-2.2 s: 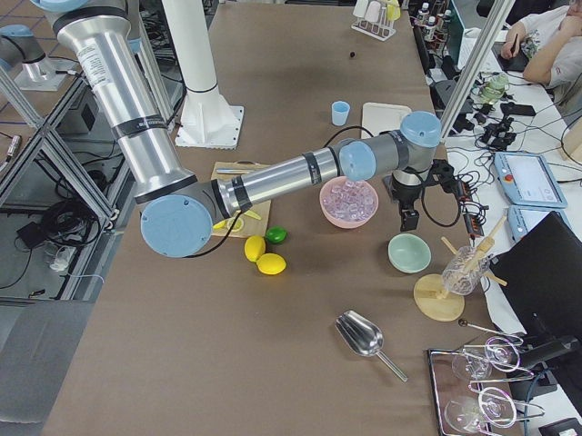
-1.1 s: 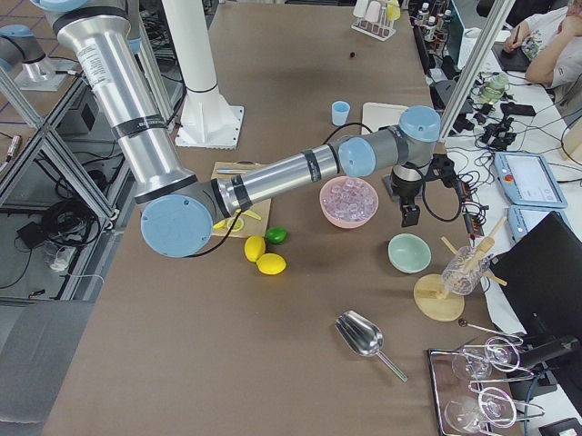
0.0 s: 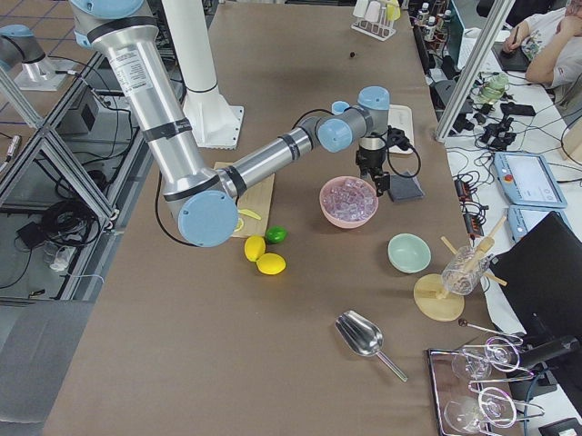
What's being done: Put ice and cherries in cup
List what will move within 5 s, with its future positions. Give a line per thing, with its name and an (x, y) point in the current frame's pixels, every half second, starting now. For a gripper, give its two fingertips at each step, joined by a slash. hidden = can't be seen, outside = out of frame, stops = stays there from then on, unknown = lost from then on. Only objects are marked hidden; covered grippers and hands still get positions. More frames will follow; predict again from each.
clear ice cube: (345, 213) (345, 213) (345, 213) (345, 214) (344, 214) (344, 214) (352, 208) (363, 185) (372, 145) (377, 112) (365, 103)
robot's right gripper: (366, 178)/(381, 194) (349, 196)/(364, 209) (341, 203)/(356, 215) (339, 203)/(352, 214) (337, 207)/(348, 216) (337, 211)/(345, 217) (344, 212)/(348, 215) (360, 193)/(365, 196) (378, 150)/(382, 152) (375, 108)/(378, 111) (363, 98)/(365, 101)

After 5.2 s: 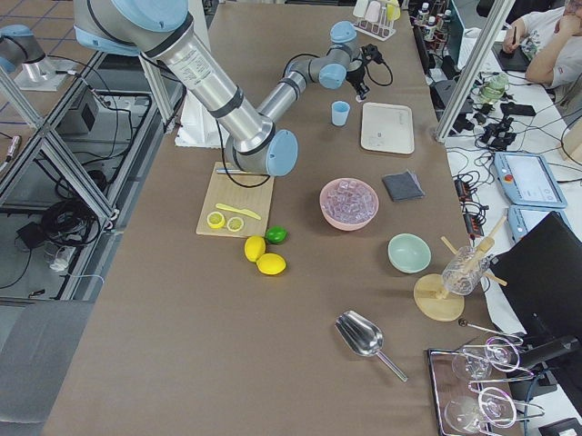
clear ice cube: (360, 99) (352, 99) (348, 101) hidden hidden hidden hidden hidden hidden hidden hidden
robot's right gripper: (360, 95)/(363, 99) (353, 95)/(356, 98) (345, 97)/(348, 100) (341, 92)/(350, 102) (355, 91)/(367, 106) (372, 124)/(386, 140) (373, 162)/(388, 176) (363, 182)/(378, 193) (357, 190)/(371, 201) (355, 192)/(367, 205) (356, 194)/(364, 203)

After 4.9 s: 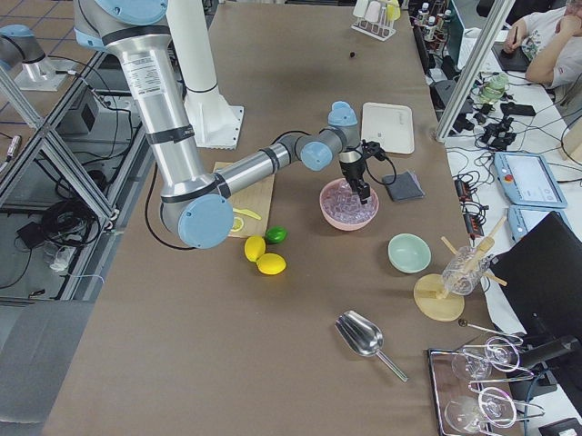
robot's right gripper: (356, 194)/(364, 203) (356, 195)/(364, 204) (356, 198)/(363, 205) (359, 200)/(359, 200) (364, 199)/(364, 199) (364, 191)/(368, 198) (364, 185)/(375, 199) (364, 187)/(374, 198) (363, 189)/(371, 200) stops

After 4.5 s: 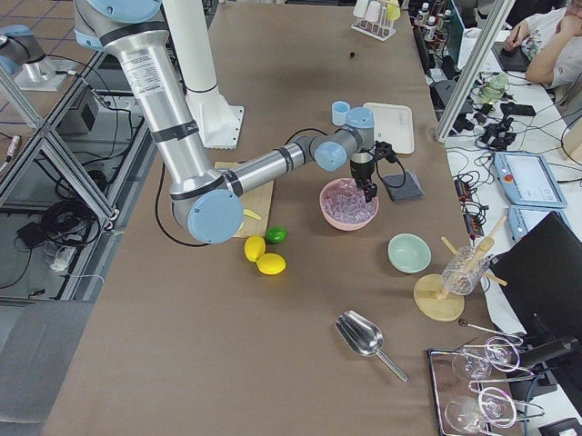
clear ice cube: (366, 200) (366, 200) (366, 200) (366, 200) (366, 200) (367, 198) (371, 185) (379, 148) (387, 111) (374, 101) (355, 99)
robot's right gripper: (360, 190)/(368, 201) (360, 190)/(368, 200) (361, 192)/(368, 202) (361, 193)/(367, 202) (362, 194)/(367, 200) (363, 195)/(366, 199) (367, 189)/(370, 194) (379, 153)/(382, 157) (387, 108)/(390, 111) (377, 99)/(380, 102) (353, 96)/(356, 99)

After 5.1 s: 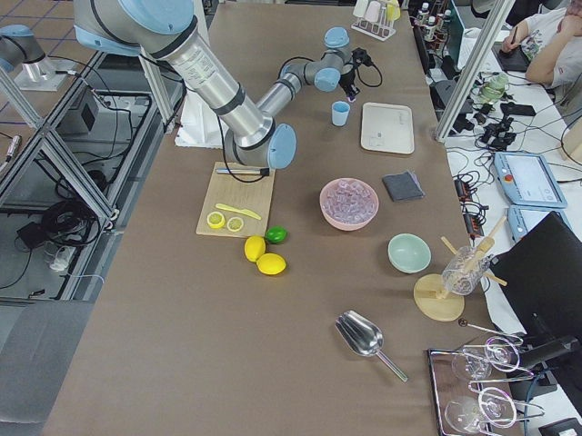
robot's right gripper: (350, 96)/(353, 99) (340, 98)/(343, 101) (342, 92)/(352, 103) (363, 92)/(375, 107) (365, 116)/(375, 133) (356, 154)/(363, 171) (347, 173)/(352, 190) (343, 185)/(347, 202) (341, 196)/(344, 208) (341, 202)/(345, 215) (346, 203)/(348, 208)

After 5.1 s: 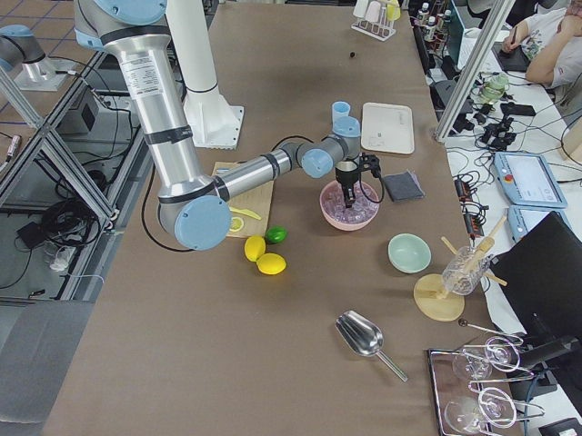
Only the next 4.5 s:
clear ice cube: (348, 206) (364, 177) (380, 148) (387, 119) (372, 95) (355, 98) hidden hidden hidden hidden
robot's right gripper: (347, 202)/(348, 207) (355, 194)/(357, 198) (376, 153)/(378, 158) (387, 112)/(390, 115) (369, 92)/(372, 95) (351, 96)/(354, 99) (340, 101)/(343, 103) (341, 99)/(347, 105) (354, 91)/(366, 104) (381, 104)/(394, 119)

